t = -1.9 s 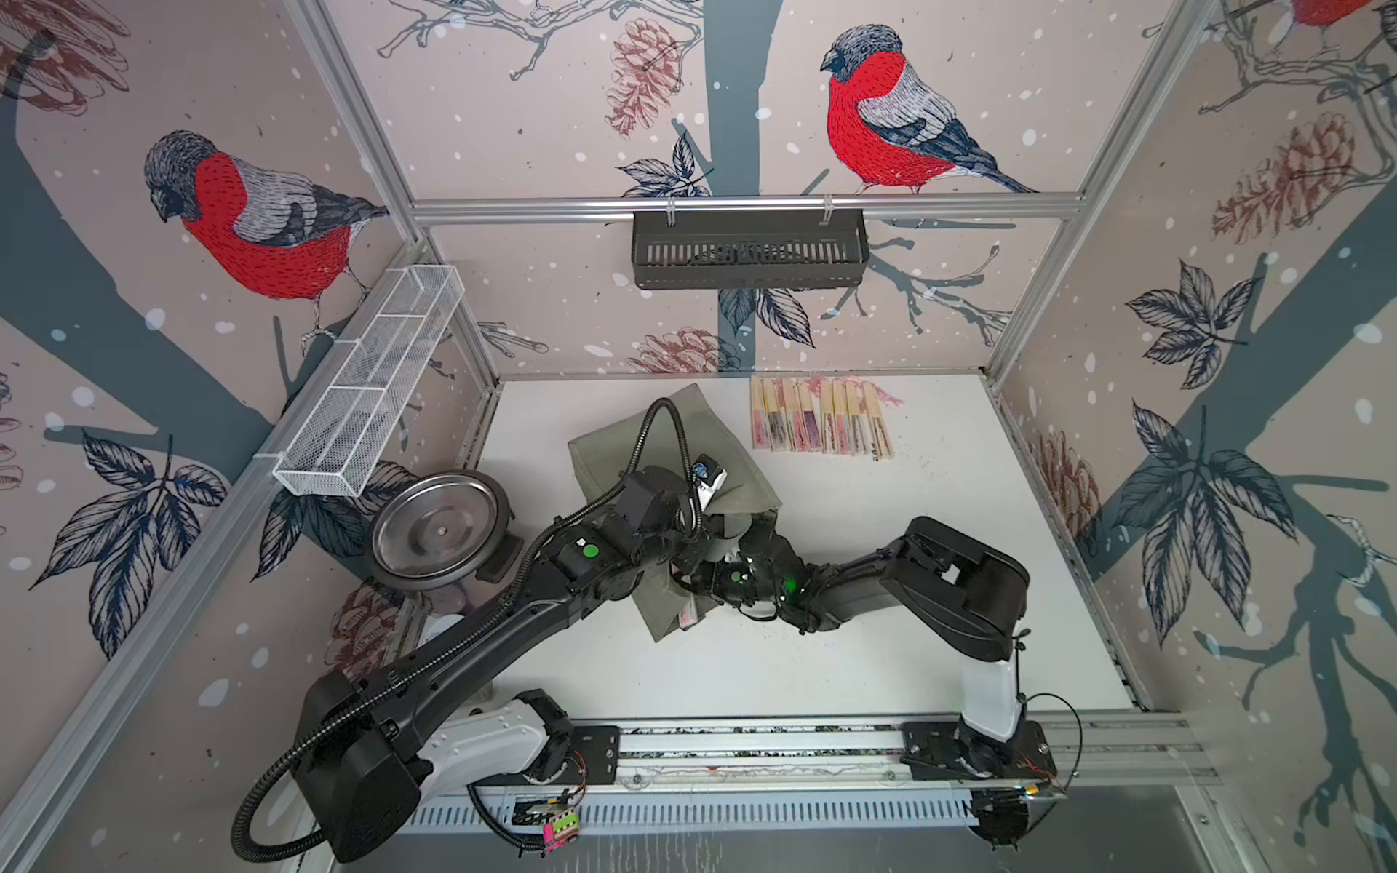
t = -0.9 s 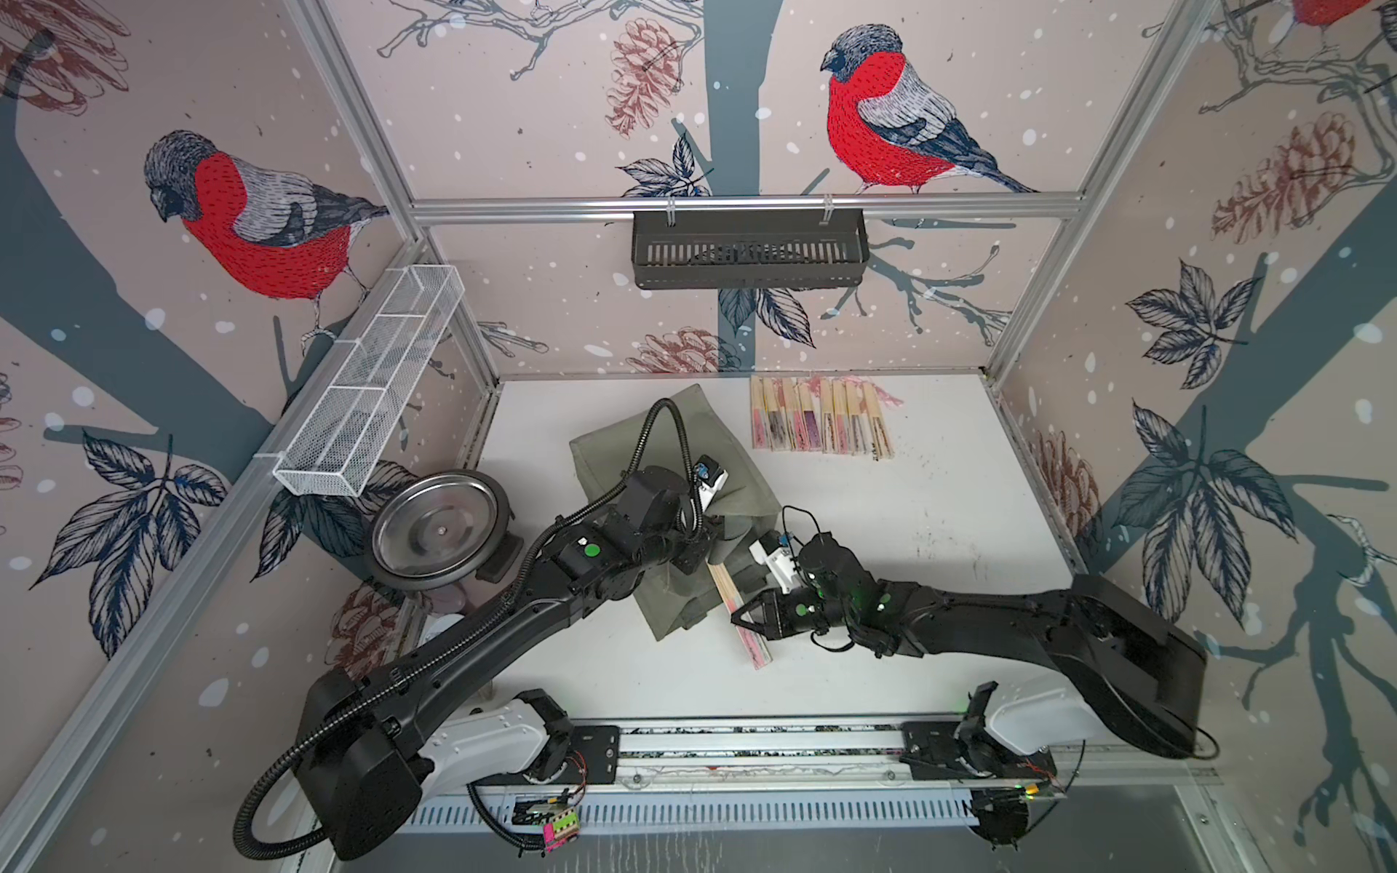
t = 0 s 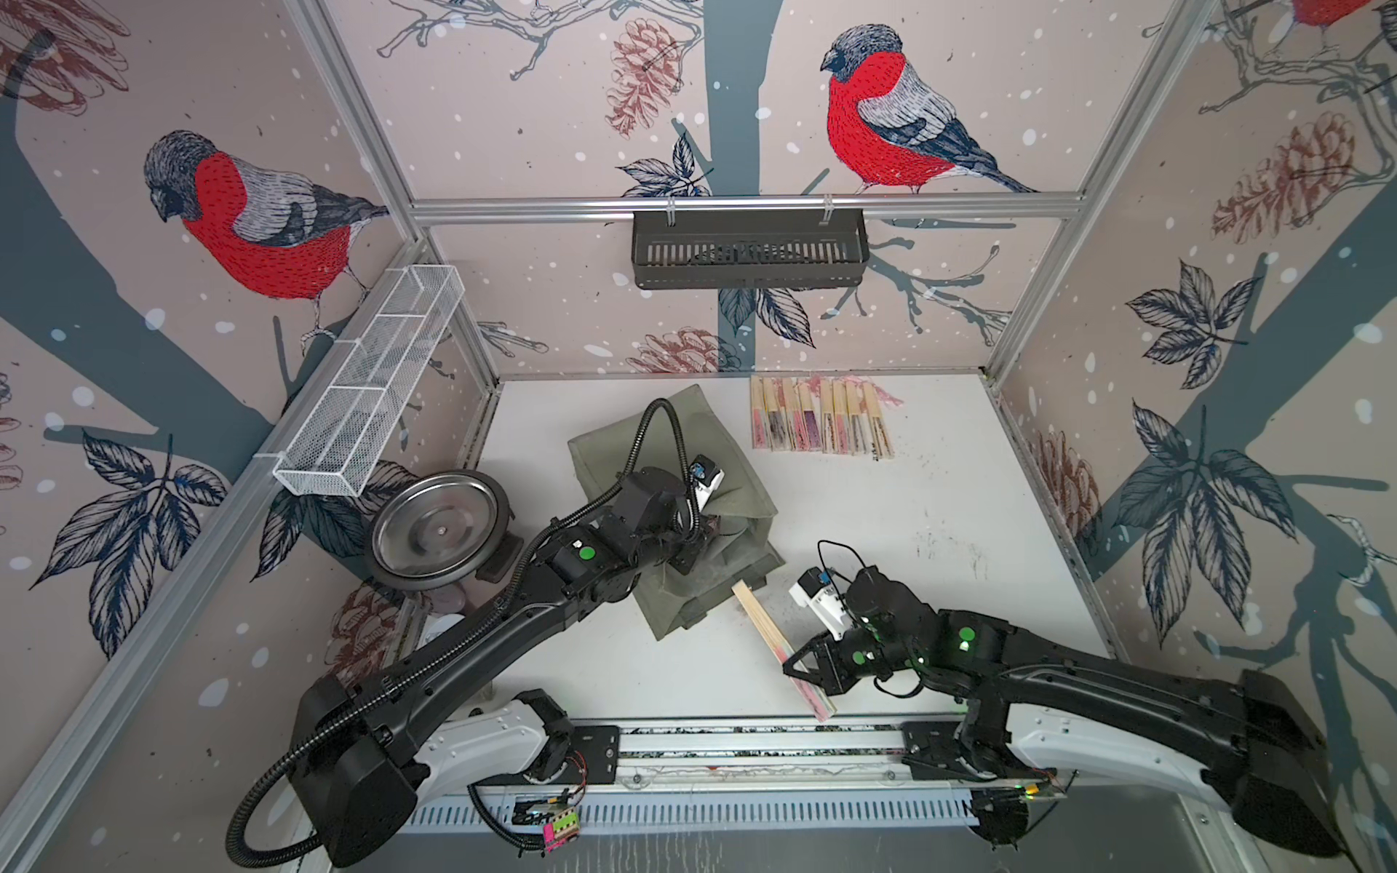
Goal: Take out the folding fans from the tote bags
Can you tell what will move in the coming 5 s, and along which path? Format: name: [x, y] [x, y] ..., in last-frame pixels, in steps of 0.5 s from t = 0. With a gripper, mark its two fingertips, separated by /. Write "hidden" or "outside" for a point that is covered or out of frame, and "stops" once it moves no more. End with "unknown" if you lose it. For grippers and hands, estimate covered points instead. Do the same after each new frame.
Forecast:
pink bamboo folding fan: [784, 650] [817, 619] [862, 530] [905, 453] [937, 423] [927, 420] [905, 415] [895, 417] stops
robot's right gripper: [786, 667]/[788, 666] [815, 640]/[816, 639] [856, 542]/[859, 542] [900, 466]/[902, 466] [930, 434]/[932, 435] [923, 432]/[925, 433] [896, 425]/[899, 425] [886, 426]/[887, 427] stops

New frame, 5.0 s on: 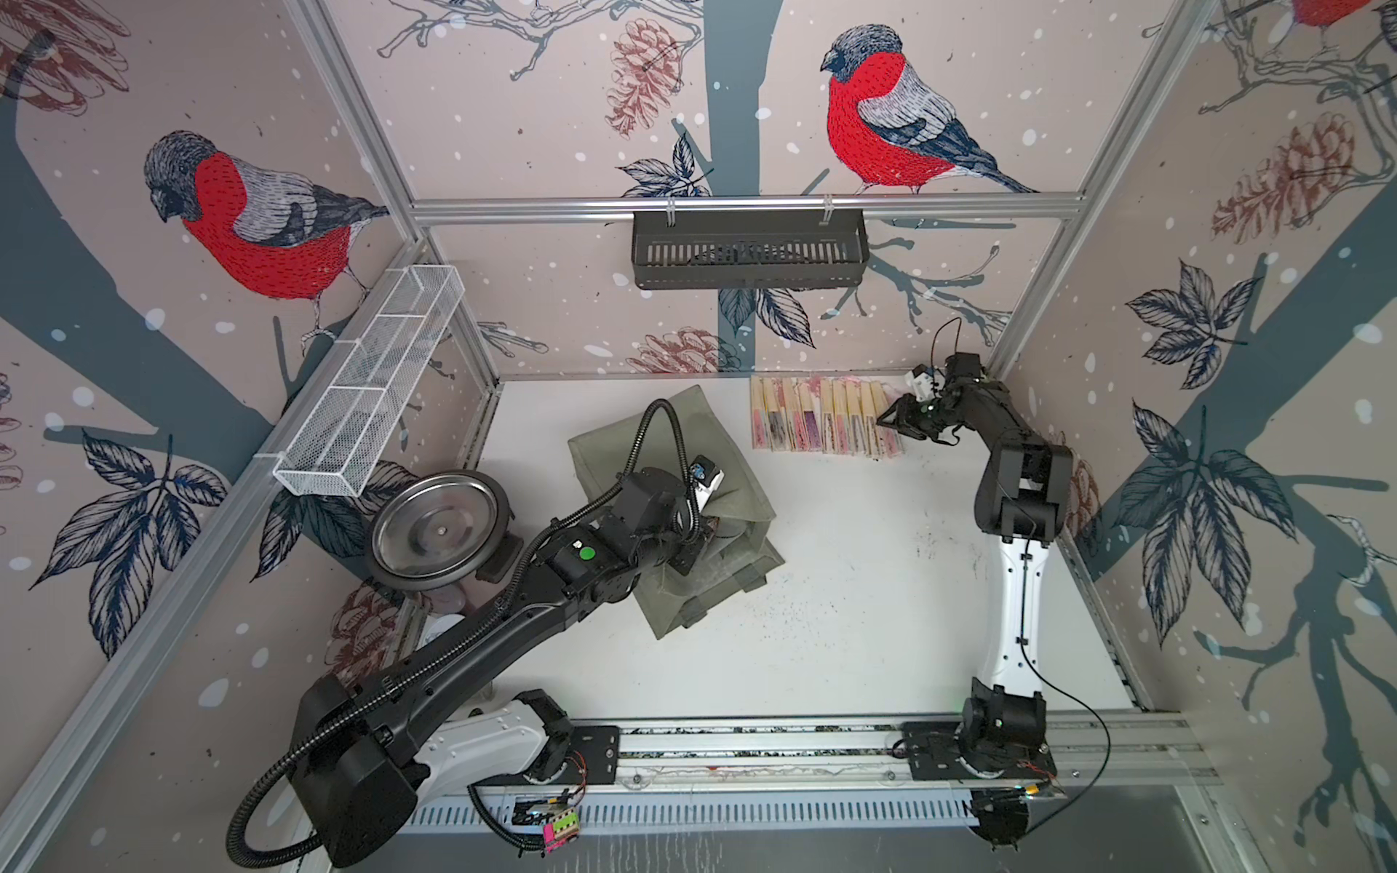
robot's right gripper: [878, 423]/[889, 429] [892, 427]/[908, 435] [881, 461]/[896, 470] [882, 476]/[898, 483] [825, 563]/[837, 567] [754, 612]/[762, 613] [694, 598]/[700, 601] [668, 559]/[675, 566] [643, 566]/[653, 573] [614, 572]/[621, 577] [626, 578]/[627, 579]

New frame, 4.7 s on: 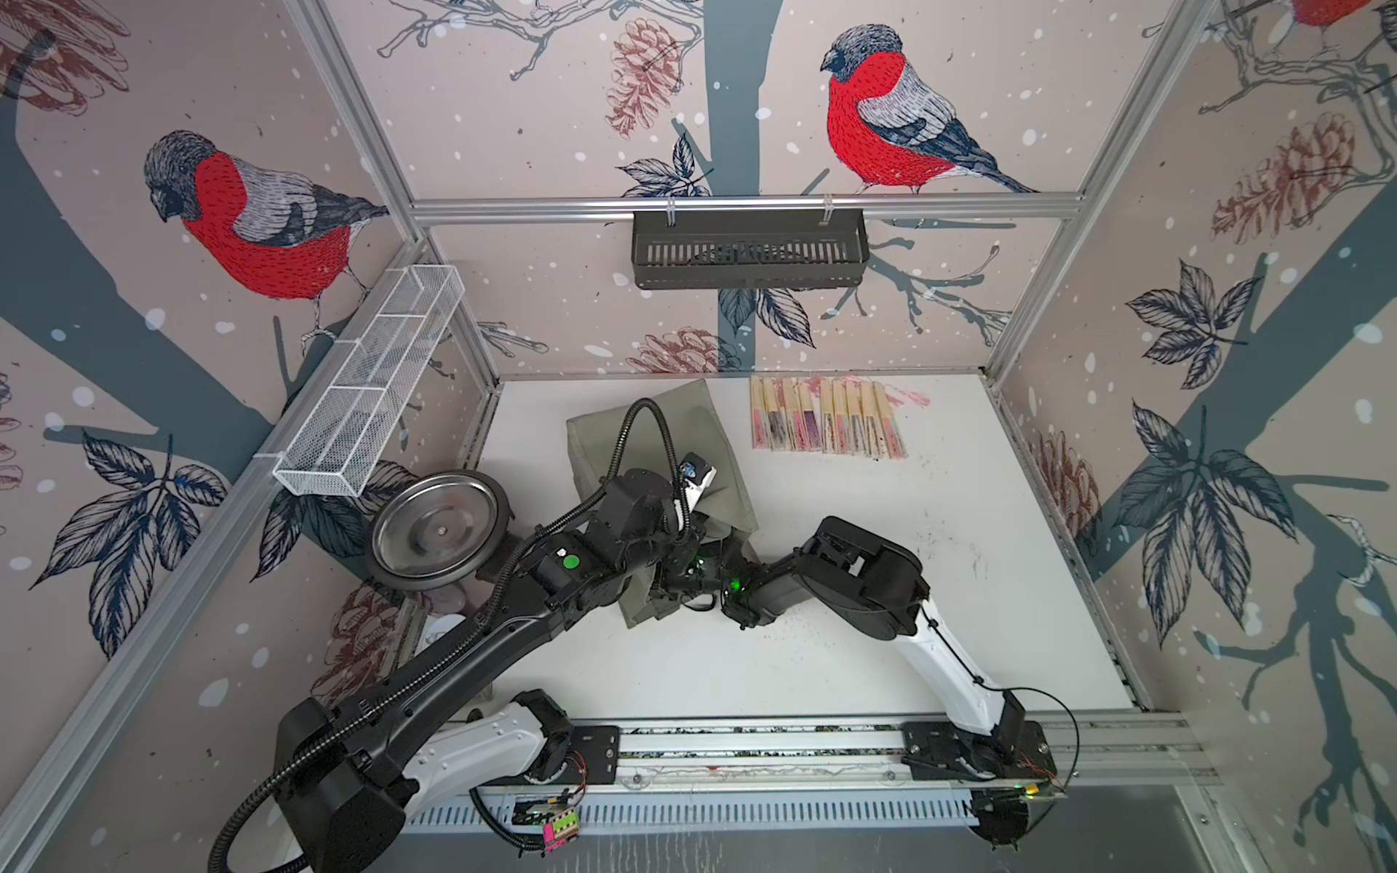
grey patterned bamboo folding fan: hidden hidden hidden [675, 586] [664, 591] [666, 606] [667, 618] [675, 624] [711, 638] [751, 637] [801, 609]
robot's right gripper: [613, 572]/[616, 574] [641, 590]/[643, 591] [678, 615]/[680, 615] [678, 619]/[690, 619] [665, 609]/[670, 609] [677, 621]/[679, 621] [662, 625]/[670, 624] [665, 633]/[668, 632] [712, 659]/[714, 658] [753, 655]/[755, 654] [798, 639]/[800, 638]

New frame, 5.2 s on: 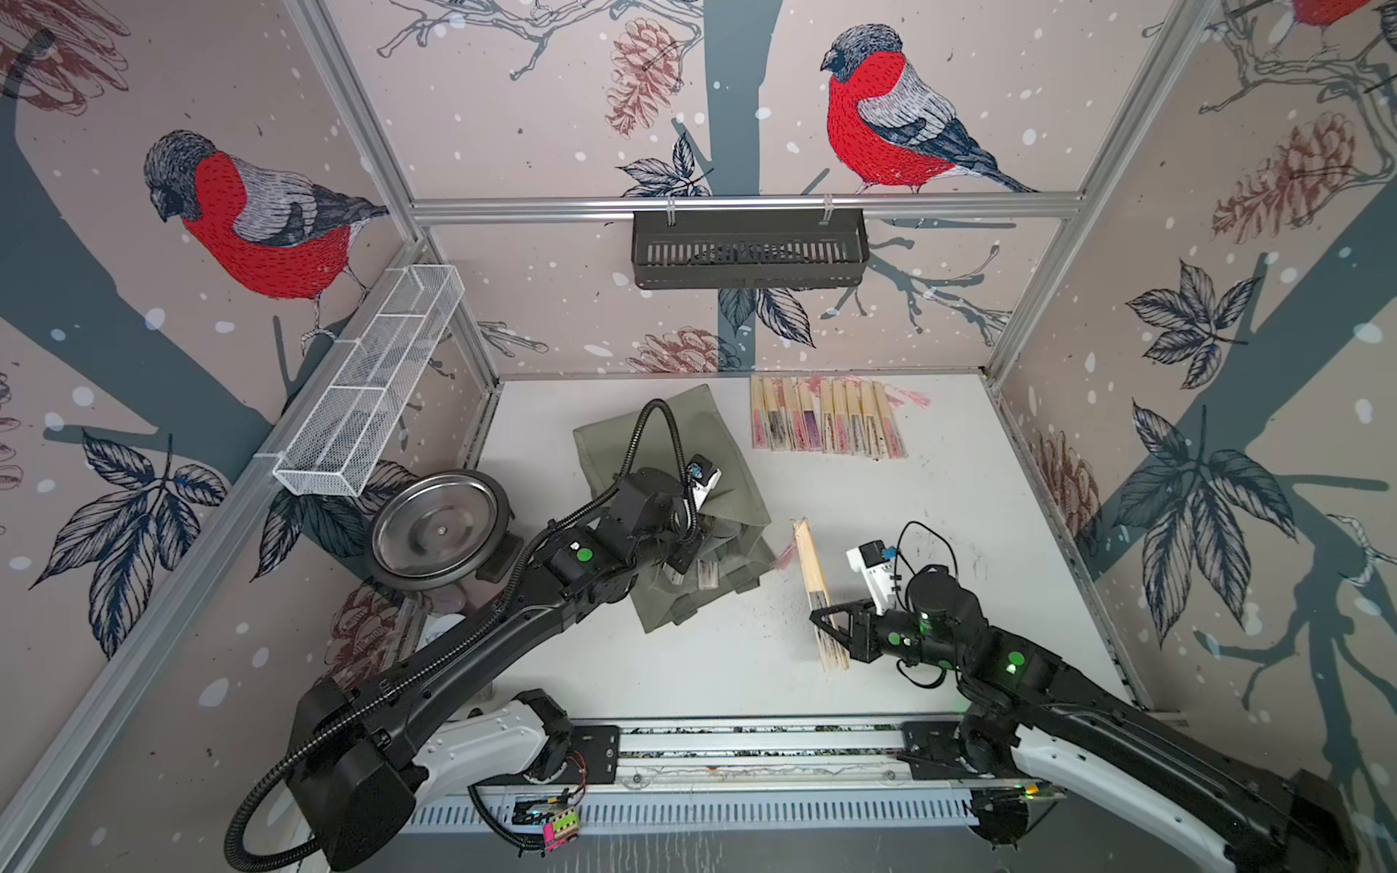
grey patterned bamboo folding fan: [821, 594] [871, 513] [904, 441] [922, 421] [919, 416] stops
robot's right gripper: [813, 616]/[815, 616] [862, 529]/[864, 529] [894, 456]/[897, 457] [924, 430]/[927, 431] [910, 425]/[912, 426] [900, 430]/[903, 431] [906, 420]/[920, 425] [902, 414]/[915, 419] [863, 478]/[877, 486] [814, 557]/[826, 560] [758, 594]/[765, 594]

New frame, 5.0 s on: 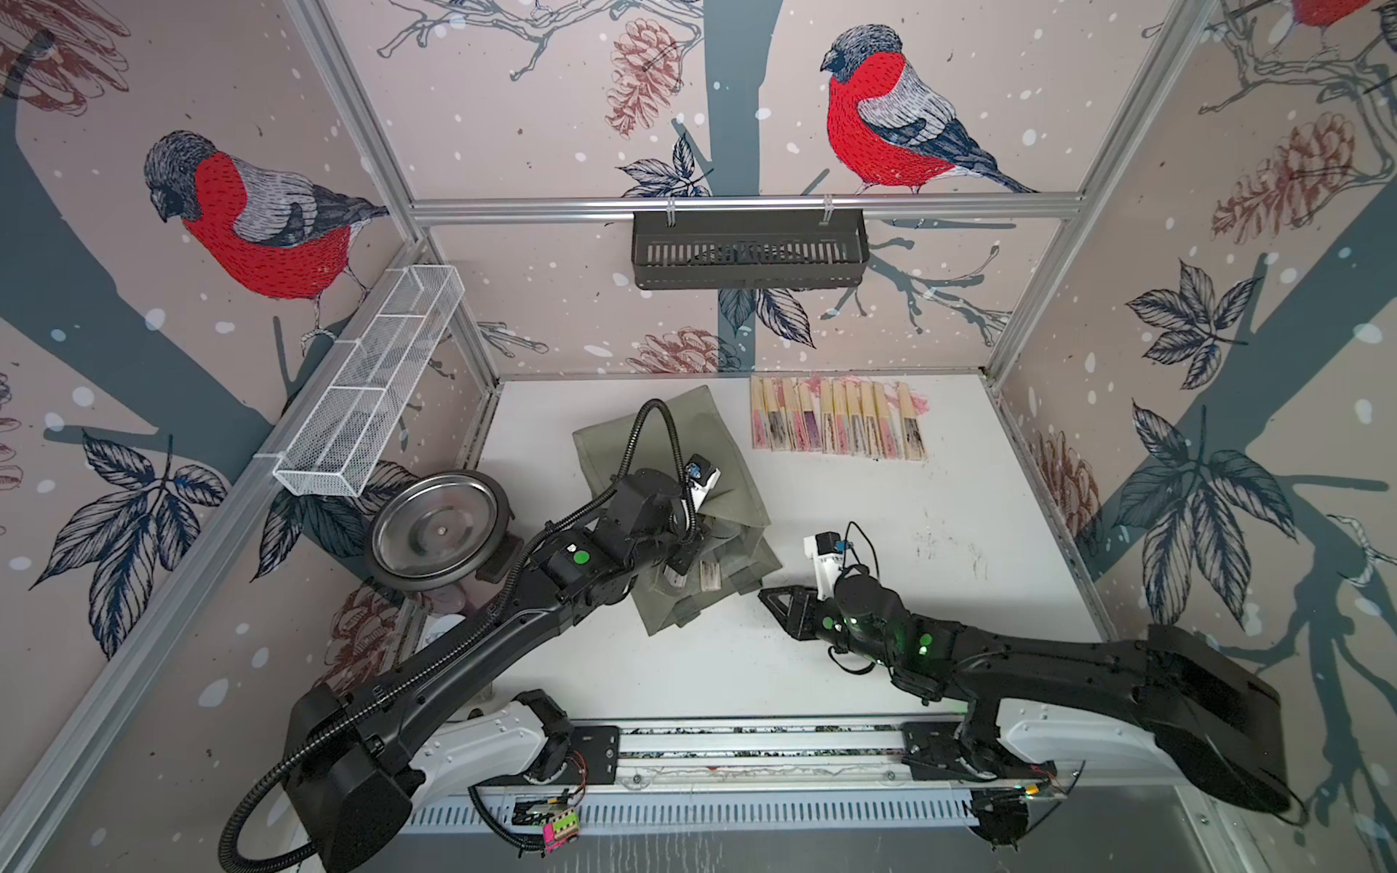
robot's right gripper: [761, 593]/[769, 593] [722, 591]/[733, 591] [708, 568]/[722, 571] [709, 596]/[721, 588] [702, 564]/[719, 557] [709, 553]/[727, 550] [690, 555]/[704, 559] [671, 566]/[682, 571] [662, 567]/[672, 571] [660, 565]/[665, 568] [653, 563]/[656, 565]

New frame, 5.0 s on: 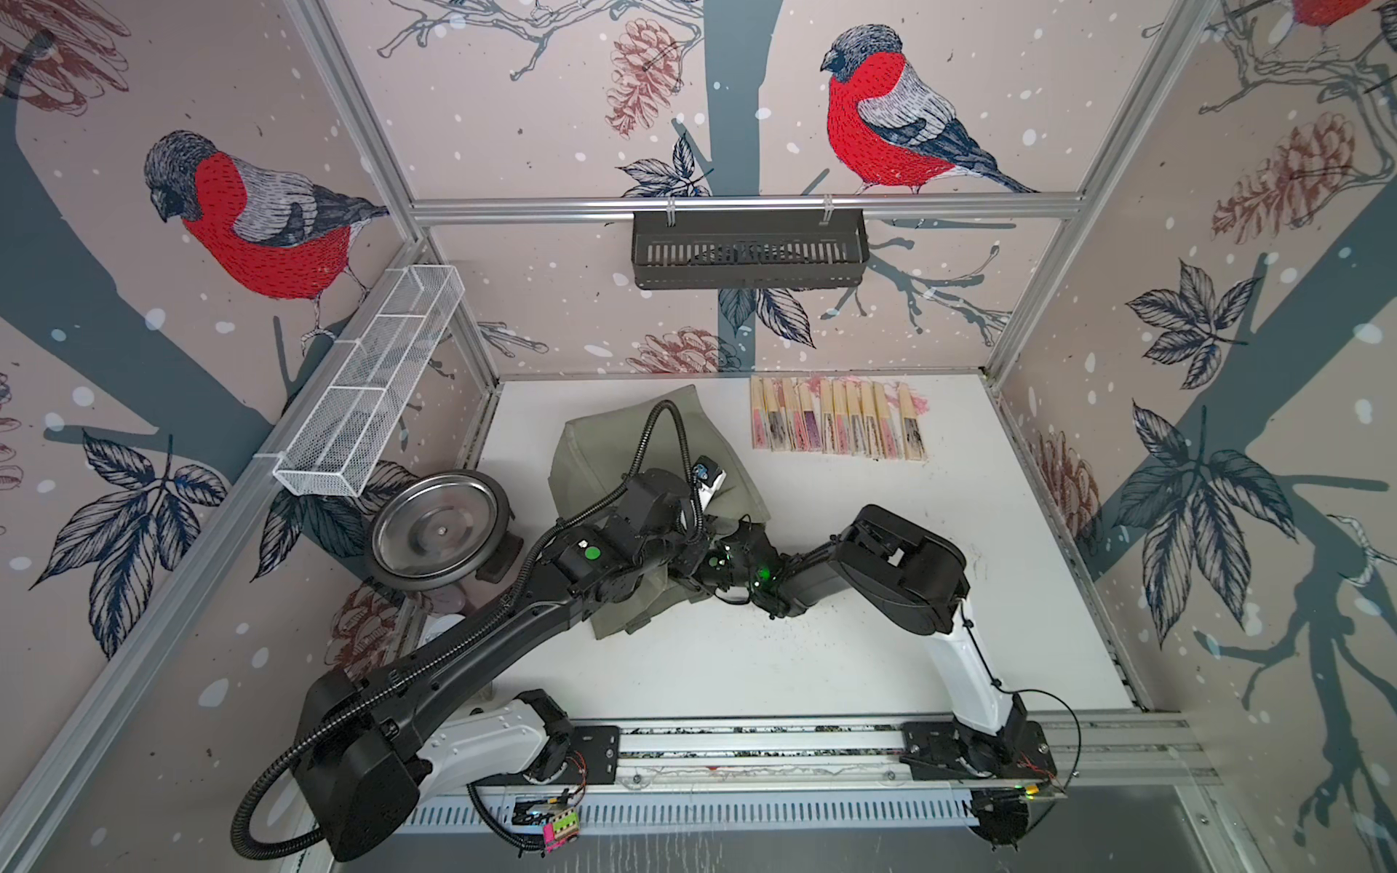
beige bamboo folding fan: hidden [683, 550] hidden hidden [690, 552] [715, 575] [724, 578] [720, 563] [745, 593] [772, 627] [814, 607]
robot's right gripper: [653, 563]/[656, 565] [677, 567]/[678, 568] [683, 576]/[691, 578] [667, 564]/[675, 568] [675, 561]/[677, 563] [707, 581]/[710, 582] [727, 589]/[730, 589] [709, 566]/[712, 566] [743, 598]/[745, 598] [770, 657]/[773, 656] [809, 651]/[811, 650]

